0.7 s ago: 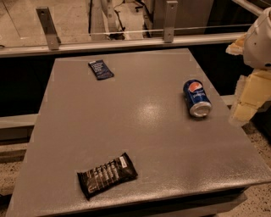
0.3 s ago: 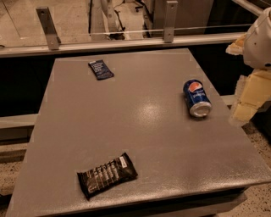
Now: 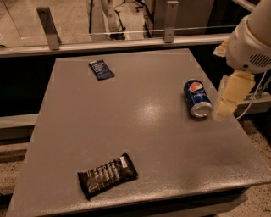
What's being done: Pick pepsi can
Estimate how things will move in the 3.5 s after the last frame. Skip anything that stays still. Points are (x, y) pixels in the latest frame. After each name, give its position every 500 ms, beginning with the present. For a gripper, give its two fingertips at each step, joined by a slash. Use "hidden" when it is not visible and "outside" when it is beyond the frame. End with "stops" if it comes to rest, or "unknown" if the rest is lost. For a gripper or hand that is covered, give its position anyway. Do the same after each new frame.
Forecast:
blue pepsi can: (197, 98) (197, 98) (197, 98) (197, 98) (197, 98) (198, 97) (190, 93) (178, 86)
robot gripper with yellow fingers: (219, 117)/(215, 53) (194, 111)/(203, 64) (182, 105)/(201, 72) (178, 102)/(204, 78) (174, 105)/(204, 86) (180, 103)/(202, 90) (176, 98)/(193, 86) (168, 91)/(181, 80)

